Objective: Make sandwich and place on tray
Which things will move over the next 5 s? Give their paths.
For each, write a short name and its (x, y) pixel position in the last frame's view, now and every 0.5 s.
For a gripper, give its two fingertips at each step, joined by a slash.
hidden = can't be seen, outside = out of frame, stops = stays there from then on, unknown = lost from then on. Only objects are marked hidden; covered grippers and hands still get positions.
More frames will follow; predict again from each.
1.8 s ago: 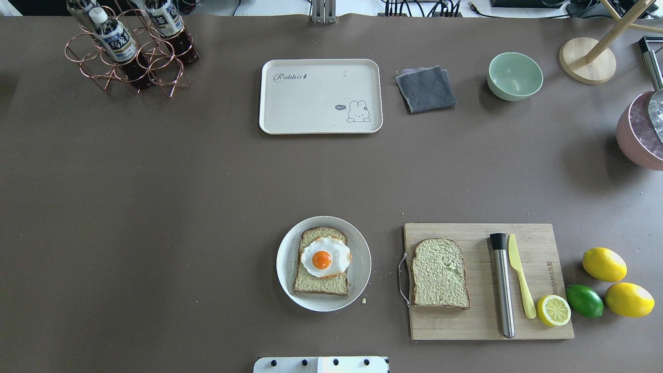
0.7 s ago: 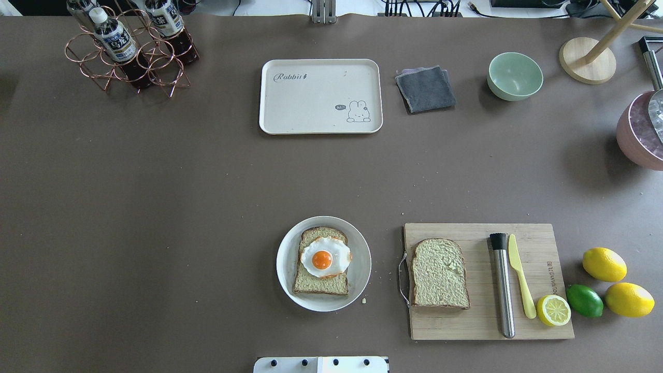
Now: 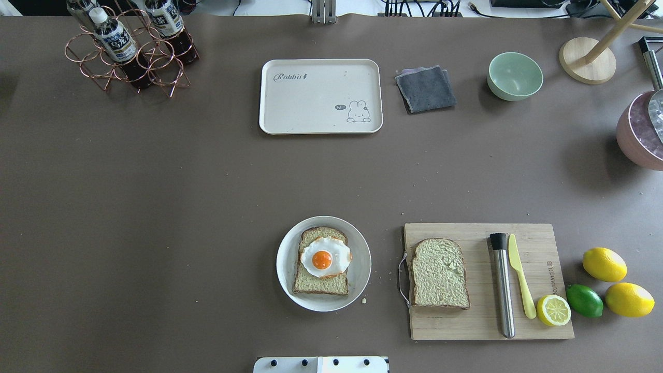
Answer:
plain bread slice: (439, 275) (439, 275) (439, 275) (439, 275) (439, 275) (439, 275) (439, 275) (439, 275) (439, 275) (436, 267) (416, 259)
right gripper: outside outside outside outside (535, 200)/(528, 211) (507, 219)/(502, 229) (472, 242)/(469, 252) (437, 256)/(436, 265) (438, 258)/(438, 268) (449, 253)/(447, 262) (437, 246)/(434, 255)

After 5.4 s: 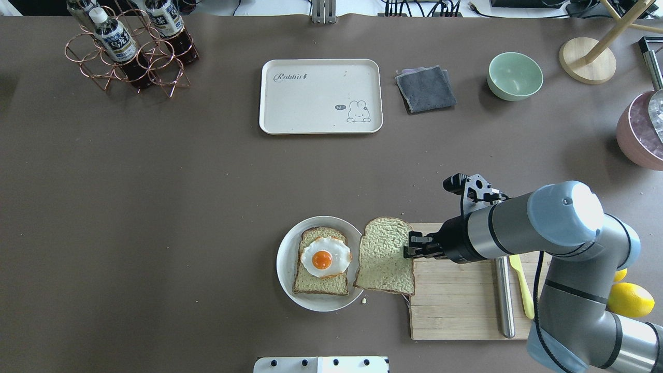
plain bread slice: (385, 257) (326, 262) (321, 264) (319, 265) (321, 265) stops
left gripper: outside outside outside outside outside outside outside (105, 177)/(101, 180) (149, 191)/(145, 195) (231, 217)/(227, 224) (281, 236)/(276, 243)
right gripper: (408, 242)/(404, 253) (345, 248)/(345, 257) (336, 248)/(340, 259) (334, 244)/(339, 256) (345, 230)/(349, 243) (356, 217)/(359, 230) (382, 204)/(383, 217) (437, 190)/(438, 203) (486, 182)/(485, 194) (530, 179)/(528, 190) (556, 177)/(553, 188)

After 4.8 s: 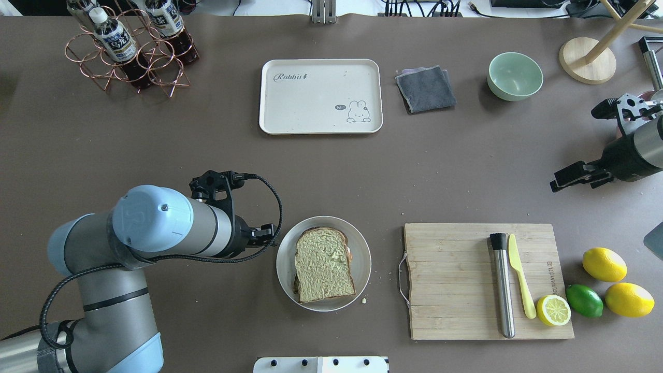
plain bread slice: (324, 265) (324, 265) (324, 265) (324, 265) (327, 255) (330, 246) (332, 214) (330, 138) (326, 96) (322, 90) (323, 91)
round white plate: (323, 263) (323, 263) (323, 263) (323, 263) (326, 253) (329, 243) (330, 212) (327, 137) (322, 97) stops
bread slice with fried egg: (322, 262) (322, 262) (322, 262) (322, 262) (324, 252) (327, 243) (328, 212) (326, 138) (321, 98) stops
left gripper: (278, 232)/(273, 239) (284, 241)/(280, 248) (291, 249)/(286, 256) (297, 258)/(292, 264) (297, 248)/(293, 254) (297, 238)/(293, 243) (297, 206)/(293, 211) (297, 127)/(292, 134) (293, 83)/(288, 91) (290, 75)/(286, 85) (284, 73)/(280, 88)
right gripper: (554, 177)/(551, 188) (559, 177)/(556, 188) (564, 177)/(560, 188) (569, 177)/(565, 188) (572, 178)/(568, 189) (576, 179)/(571, 190) (579, 179)/(574, 190) (583, 178)/(577, 190) (585, 177)/(579, 189) stops

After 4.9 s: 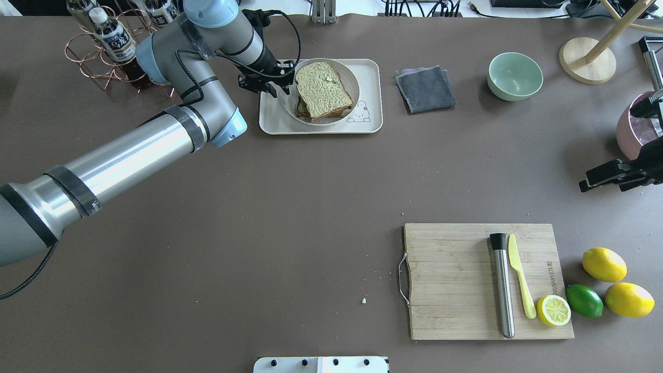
left gripper: (293, 75)/(288, 89) (237, 66)/(237, 80) outside outside outside outside outside outside outside outside outside

